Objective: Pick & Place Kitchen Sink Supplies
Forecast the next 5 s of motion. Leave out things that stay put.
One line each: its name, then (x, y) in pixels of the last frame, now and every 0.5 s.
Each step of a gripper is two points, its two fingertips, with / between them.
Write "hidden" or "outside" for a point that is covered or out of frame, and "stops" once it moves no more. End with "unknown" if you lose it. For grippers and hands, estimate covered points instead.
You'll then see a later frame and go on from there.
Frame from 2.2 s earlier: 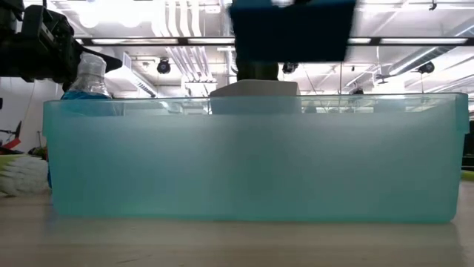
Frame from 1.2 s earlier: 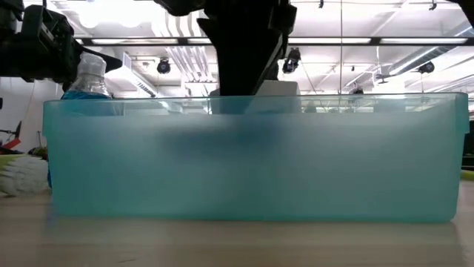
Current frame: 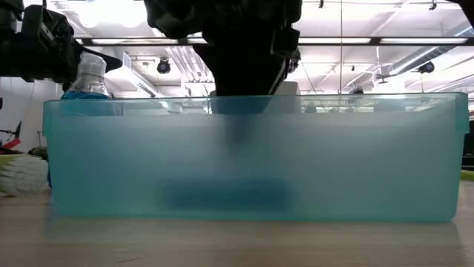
robot's right gripper: (231, 145)/(233, 144) (231, 86)/(239, 91) (246, 0)/(254, 12) outside outside outside outside outside outside outside outside

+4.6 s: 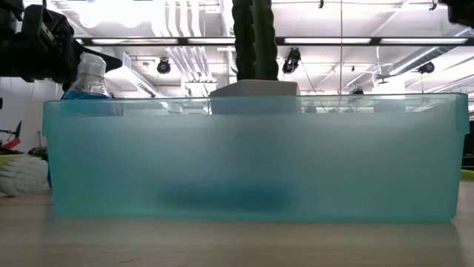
blue sponge: (225, 196) (225, 196) (225, 196) (223, 196) (215, 196) stops
translucent teal bin: (256, 157) (256, 157) (256, 157) (253, 157) (243, 157) stops
green dish brush: (467, 176) (467, 176) (467, 176) (450, 133) (381, 28) hidden hidden hidden hidden hidden hidden
robot's left gripper: (119, 68)/(119, 68) (119, 68)/(119, 68) (119, 68)/(119, 68) (119, 68)/(119, 67) (119, 65)/(119, 65) (117, 38)/(117, 38) (117, 36)/(117, 36) outside outside outside outside

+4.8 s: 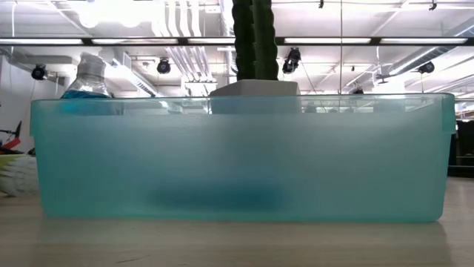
robot's left gripper: outside outside outside outside outside outside outside outside (85, 25)/(72, 10) (82, 72)/(59, 66) (81, 117)/(54, 116)

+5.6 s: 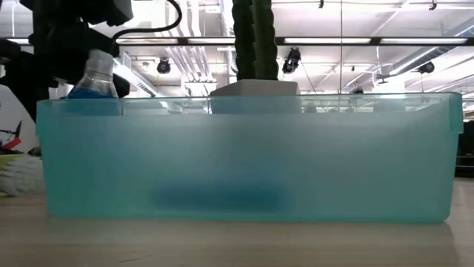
blue dish soap bottle: (89, 127) (89, 125) (89, 126) (91, 129) (103, 132) (110, 133) hidden hidden hidden hidden hidden
green brush with white bristles: (22, 175) (22, 175) (22, 175) (22, 175) (22, 175) (22, 175) (22, 175) (22, 174) (21, 147) (42, 55) (92, 37)
robot's left gripper: (81, 138)/(51, 135) (75, 156)/(42, 152) (76, 153)/(45, 151) (83, 132)/(61, 130) (64, 130)/(69, 125) (58, 151)/(82, 147) (47, 179)/(75, 174) (53, 178)/(56, 178) (68, 146)/(70, 146) (81, 69)/(82, 67) (138, 33)/(139, 32)

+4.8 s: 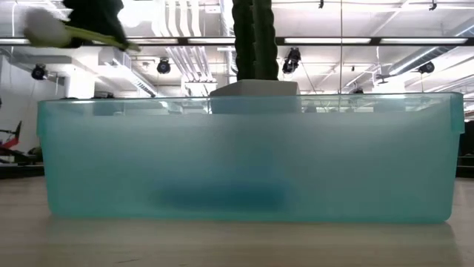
green brush with white bristles: (73, 33) (121, 43) (139, 90) hidden hidden hidden hidden hidden hidden hidden hidden
robot's left gripper: (125, 46)/(126, 44) (144, 27)/(145, 26) (165, 77)/(166, 77) (161, 124)/(162, 124) (160, 144)/(161, 144) (155, 151)/(157, 151) (148, 135)/(156, 134) (134, 89)/(141, 79) (113, 102)/(121, 91) (116, 110)/(123, 96) (115, 115)/(122, 102)

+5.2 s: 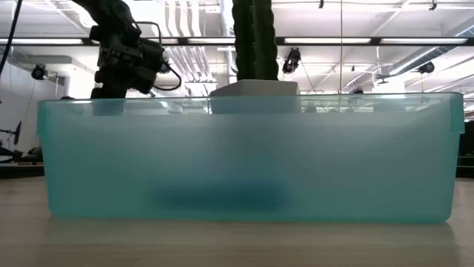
robot's left gripper: (112, 118)/(119, 105) (118, 115)/(119, 113) (132, 99)/(132, 99) (126, 87)/(127, 87) (91, 87)/(88, 83) (89, 134)/(65, 131) (91, 154)/(69, 157) (106, 157)/(88, 161) (91, 162)/(82, 163) (89, 154)/(87, 154) (96, 155)/(78, 154)

